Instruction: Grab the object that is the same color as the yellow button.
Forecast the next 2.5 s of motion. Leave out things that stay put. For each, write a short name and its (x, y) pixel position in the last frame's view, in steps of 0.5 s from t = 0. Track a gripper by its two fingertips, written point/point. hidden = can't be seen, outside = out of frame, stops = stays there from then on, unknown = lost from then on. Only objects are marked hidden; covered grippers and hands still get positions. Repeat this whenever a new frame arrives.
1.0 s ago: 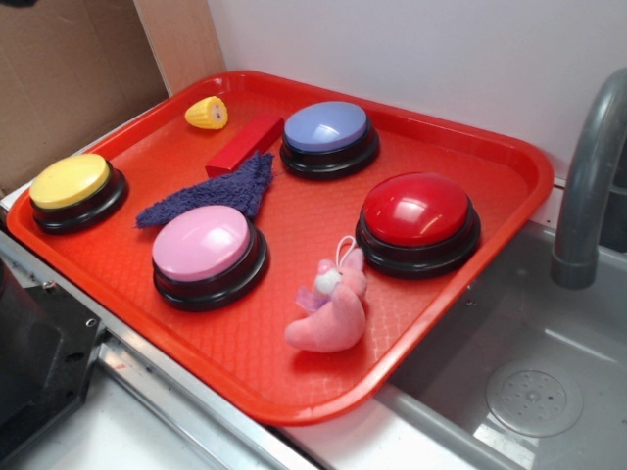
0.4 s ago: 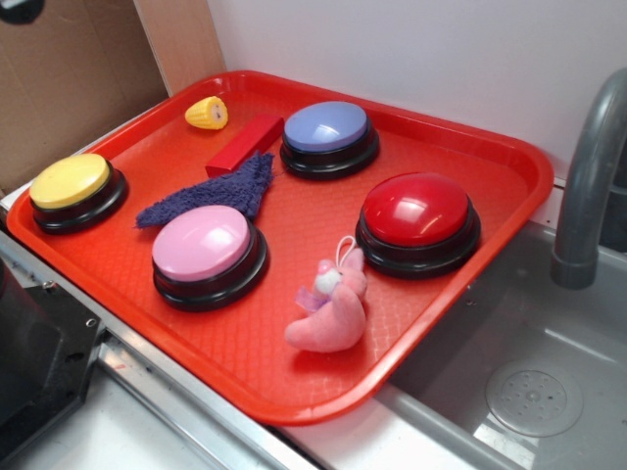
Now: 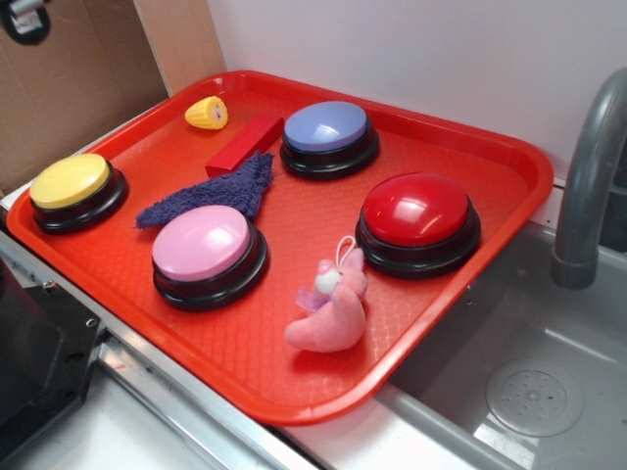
robot's right gripper: outside/(46, 30) (121, 21)/(131, 66) (176, 57)/(173, 99) (198, 84)/(185, 120) (220, 108)/(204, 144) (215, 111)/(206, 142)

